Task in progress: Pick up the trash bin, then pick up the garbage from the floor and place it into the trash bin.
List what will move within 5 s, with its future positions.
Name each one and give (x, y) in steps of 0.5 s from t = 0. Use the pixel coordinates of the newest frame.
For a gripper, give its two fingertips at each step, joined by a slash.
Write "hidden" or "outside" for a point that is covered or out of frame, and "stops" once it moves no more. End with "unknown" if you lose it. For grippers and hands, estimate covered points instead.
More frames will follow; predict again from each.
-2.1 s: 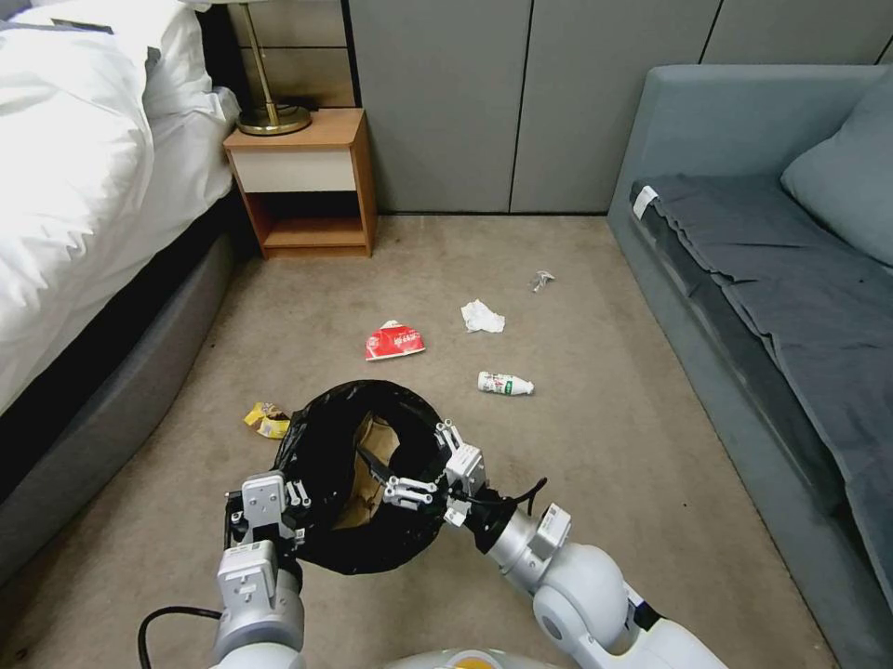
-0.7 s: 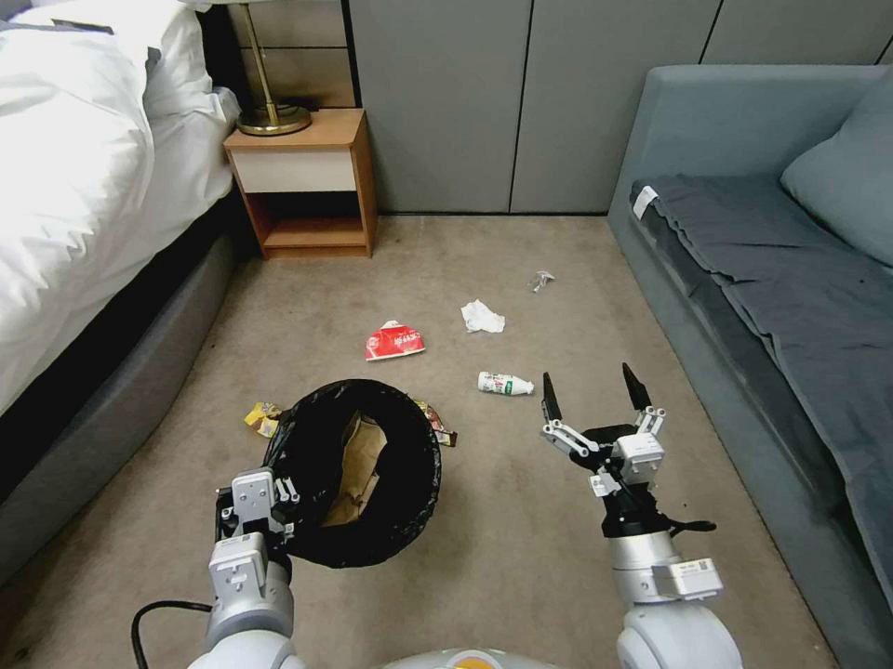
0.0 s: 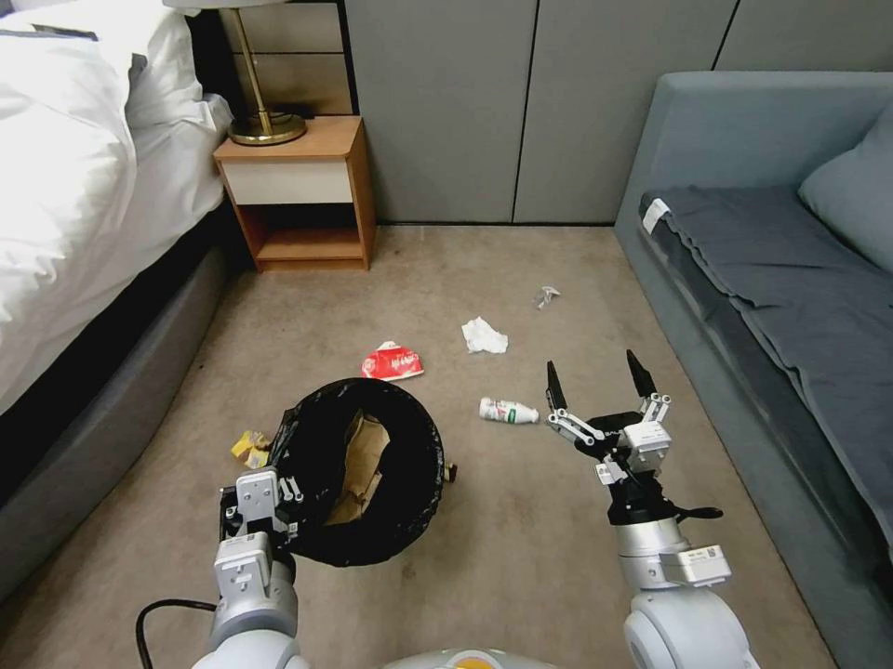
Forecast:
small white plastic bottle: (508, 411) (513, 456) (516, 470) (516, 473) stops
gold and red foil snack wrapper: (427, 454) (426, 507) (426, 524) stops
crumpled white tissue: (484, 336) (487, 367) (488, 376) stops
robot's right gripper: (627, 354)/(551, 366) (621, 354)/(546, 368) (605, 346)/(530, 370) (521, 360)/(485, 408) (516, 422)/(504, 473) (518, 429)/(505, 475) (512, 430)/(494, 472) (513, 459)/(495, 500) (526, 475)/(507, 514) (518, 471)/(508, 490) (518, 472)/(509, 488)

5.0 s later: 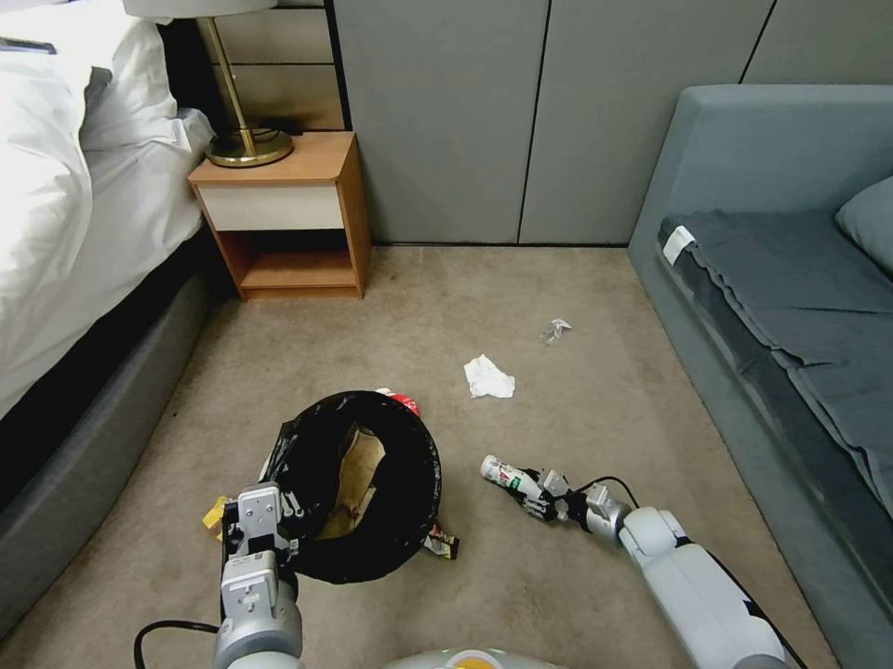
small white plastic bottle: (512, 478) (484, 378) (403, 399) (367, 434) (356, 475) (357, 491) stops
gold and red foil snack wrapper: (426, 527) (426, 527) (426, 527) (426, 527) (426, 527) (426, 527) (426, 527) (431, 526) (444, 524) (458, 523) (472, 521)
crumpled white tissue: (488, 378) (488, 378) (488, 378) (488, 378) (488, 378) (488, 378) (488, 378) (496, 379) (513, 382) (535, 386) (557, 391)
robot's right gripper: (518, 472)/(509, 488) (492, 372)/(478, 388) (412, 393)/(393, 419) (363, 438)/(345, 462) (379, 429)/(344, 477) (397, 396)/(345, 461) (537, 339)/(461, 371) (561, 373)/(489, 396) (557, 375)/(486, 398) (556, 378)/(487, 402) (538, 405)/(481, 433)

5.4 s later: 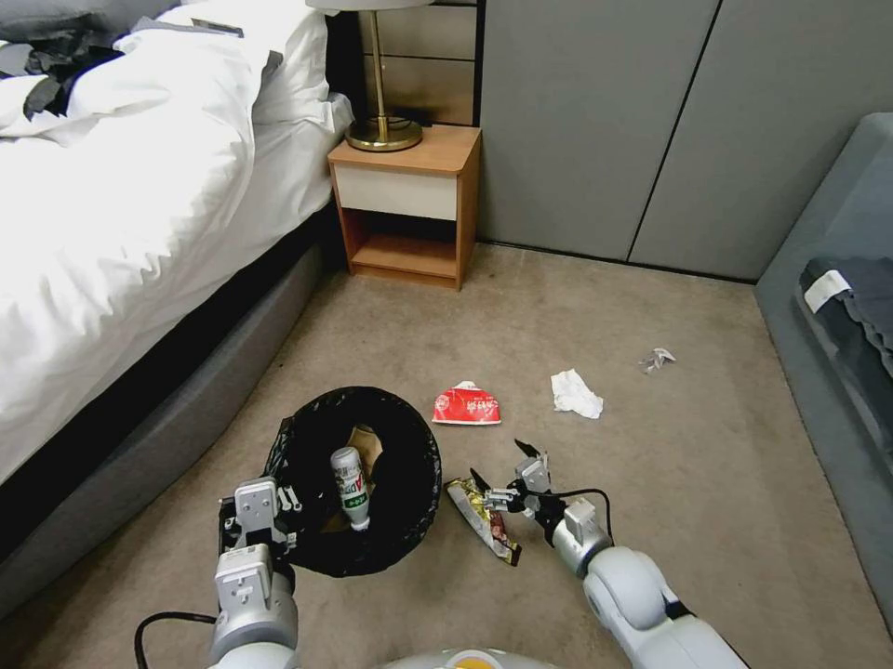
gold and red foil snack wrapper: (483, 520) (483, 520) (483, 520) (484, 512) (487, 499) (490, 486) (452, 415) (361, 418) (348, 457) (360, 481) (354, 517)
robot's left gripper: (271, 463)/(272, 463) (273, 467)/(274, 467) (276, 469)/(276, 469) (276, 468)/(277, 468) (276, 467)/(277, 467) (276, 466)/(277, 466) (280, 469)/(281, 468) stops
robot's right gripper: (515, 442)/(472, 470) (508, 455)/(471, 484) (499, 478)/(465, 509) (497, 497)/(468, 524) (489, 500)/(478, 510) (485, 485)/(485, 485) (454, 390)/(454, 390) (352, 436)/(352, 437) (353, 463)/(348, 470) (374, 443)/(345, 482) (393, 406)/(340, 469)

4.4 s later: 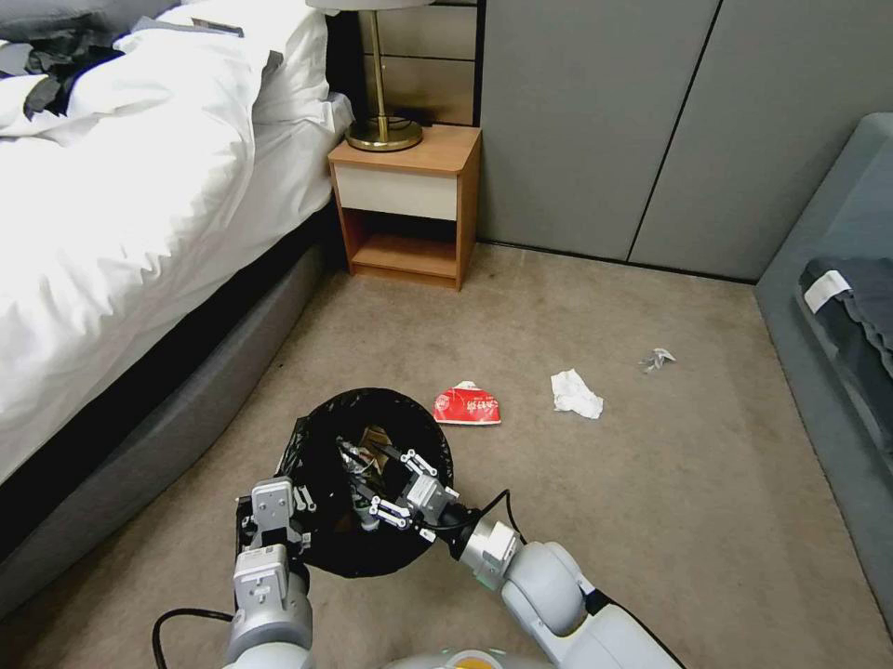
gold and red foil snack wrapper: (361, 473) (354, 516) (354, 522) (354, 525) (356, 519) (358, 519) (359, 517) stops
crumpled white tissue: (575, 394) (575, 394) (575, 394) (575, 394) (570, 393) (543, 387) (510, 381) (498, 379) (495, 382) (497, 415) (500, 455)
robot's right gripper: (372, 445)/(348, 478) (385, 424)/(336, 489) (509, 330)/(431, 368) (606, 362)/(525, 379) (641, 389)/(562, 400) (642, 389)/(564, 400) (641, 389)/(564, 400) (639, 386)/(562, 397) stops

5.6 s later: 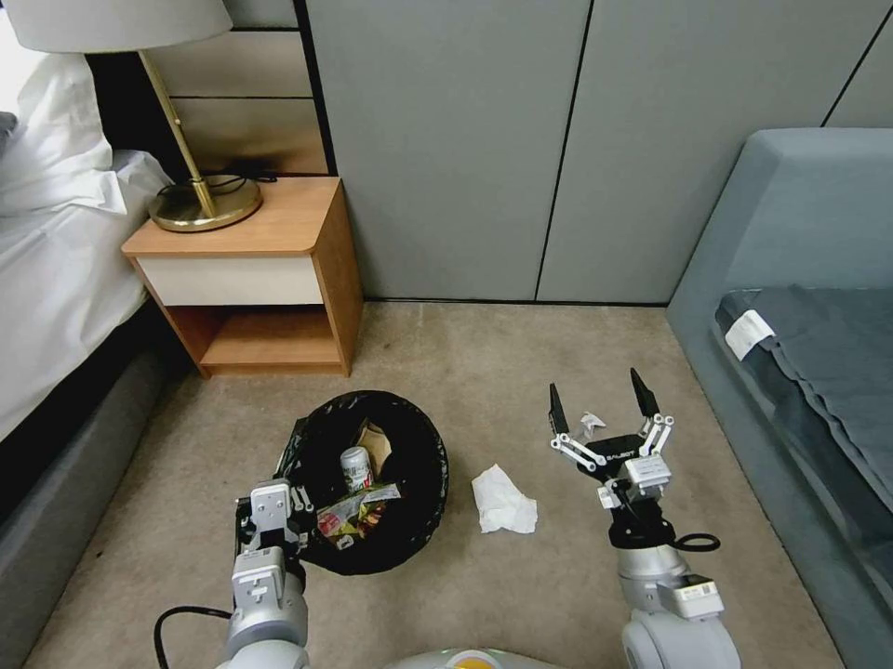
crumpled white tissue: (502, 503) (502, 503) (502, 503) (502, 503) (502, 503) (502, 503) (500, 503) (498, 498) (501, 485) (479, 442) (419, 358)
robot's right gripper: (631, 367)/(554, 383) (575, 344)/(507, 361) (528, 404)/(477, 423) (517, 455)/(474, 477) (505, 469)/(467, 497) (506, 476)/(469, 503) (511, 490)/(476, 514) (502, 491)/(481, 506) (497, 489)/(496, 490) (486, 432)/(486, 432) (417, 337)/(416, 337)

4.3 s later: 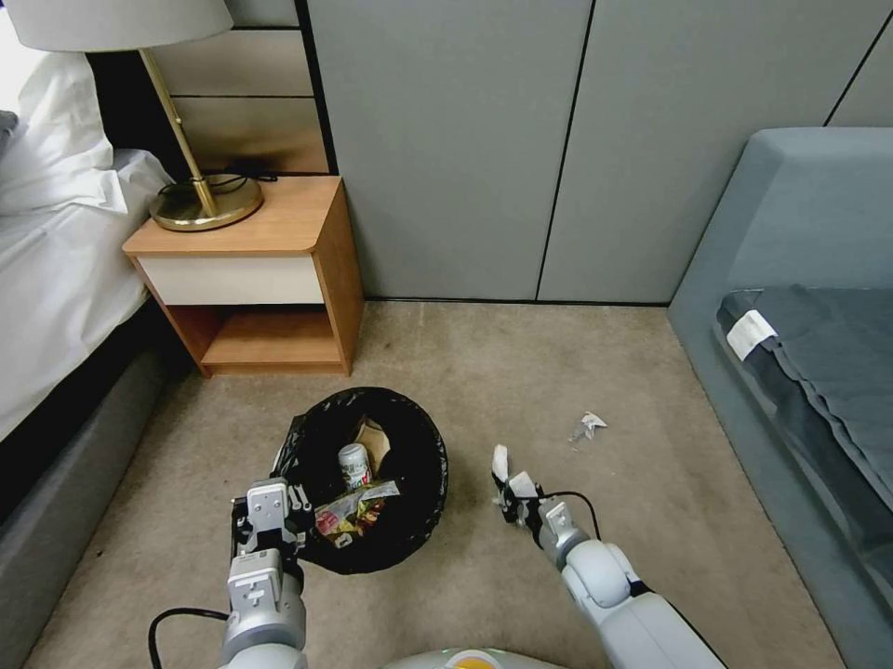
crumpled white tissue: (502, 475) (443, 392) (387, 379) (360, 451) (367, 478) (373, 492) (379, 506) stops
robot's left gripper: (282, 460)/(283, 460) (289, 465)/(290, 465) (291, 468)/(292, 468) (292, 467)/(293, 467) (298, 470)/(298, 470) (295, 468)/(295, 468) stops
robot's right gripper: (495, 473)/(495, 473) (454, 354)/(454, 354) (348, 396)/(348, 396) (341, 466)/(341, 467) (360, 475)/(345, 497) (375, 456)/(331, 523) (374, 434)/(326, 503) (432, 346)/(364, 398) (556, 344)/(477, 367) (588, 377)/(514, 393) (638, 382)/(565, 391)

